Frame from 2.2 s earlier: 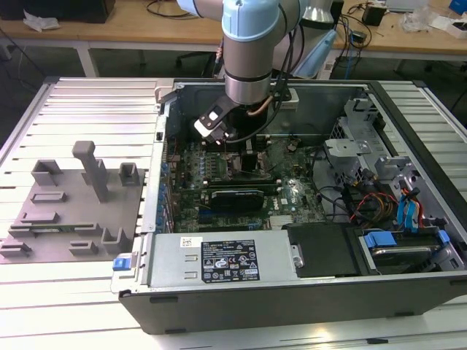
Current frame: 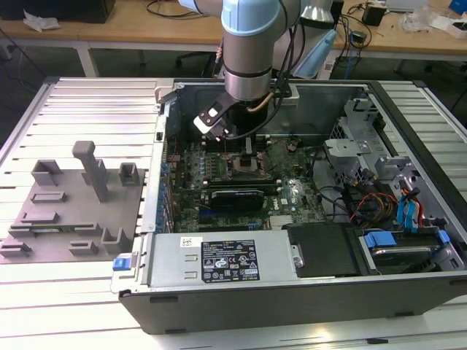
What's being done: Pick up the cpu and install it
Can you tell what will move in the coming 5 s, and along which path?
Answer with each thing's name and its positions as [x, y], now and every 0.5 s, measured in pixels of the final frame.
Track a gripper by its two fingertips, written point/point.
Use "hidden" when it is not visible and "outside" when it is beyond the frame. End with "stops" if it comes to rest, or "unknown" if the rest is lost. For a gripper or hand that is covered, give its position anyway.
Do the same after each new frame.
gripper: [244, 165]/[244, 165] [245, 163]/[245, 163] [246, 152]/[246, 152] [247, 148]/[247, 148] [247, 148]/[247, 148] [247, 148]/[247, 148] [247, 144]/[247, 144] [248, 140]/[248, 140] [248, 138]/[248, 138] [252, 138]/[252, 138] [259, 138]/[259, 137]

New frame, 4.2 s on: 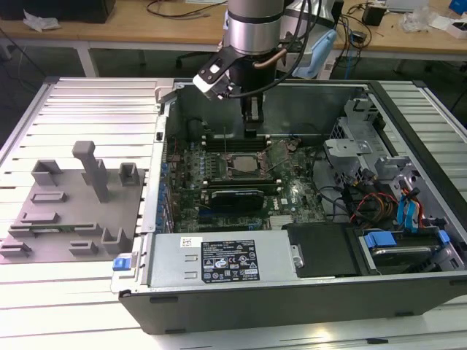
gripper: [249, 138]/[249, 138] [254, 138]/[254, 137] [261, 138]/[261, 137] [265, 138]/[265, 137] [275, 137]/[275, 137] [277, 137]/[277, 137] [283, 137]/[283, 137] [293, 137]/[293, 137] [296, 139]/[296, 138] [296, 145]/[295, 144] [294, 149]/[294, 149]

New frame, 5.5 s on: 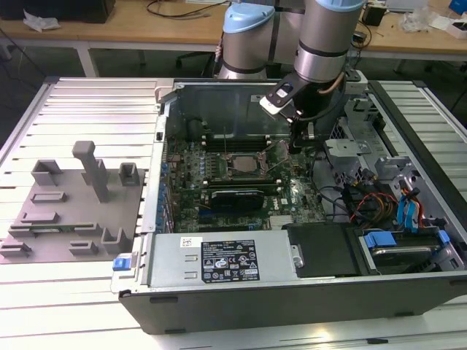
hinged metal CPU socket cover: [277, 155] [277, 155] [275, 155] [271, 154] [267, 153] [263, 152] [251, 160] [246, 165] stops
gripper: [294, 152]/[293, 152] [293, 152]/[293, 152] [291, 152]/[291, 152] [287, 152]/[287, 152] [280, 152]/[280, 152] [271, 151]/[271, 151] [264, 152]/[264, 151] [259, 152]/[259, 152] [254, 155]/[254, 155] [249, 157]/[249, 157] [248, 157]/[248, 157]

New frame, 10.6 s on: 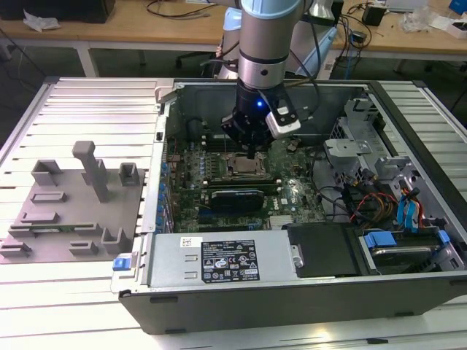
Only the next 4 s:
gripper: [250, 157]/[250, 157] [250, 157]/[250, 157] [250, 157]/[250, 157] [249, 158]/[249, 158] [244, 159]/[244, 159] [239, 161]/[239, 161] [235, 163]/[235, 163] [231, 166]/[231, 166] [231, 166]/[230, 167]

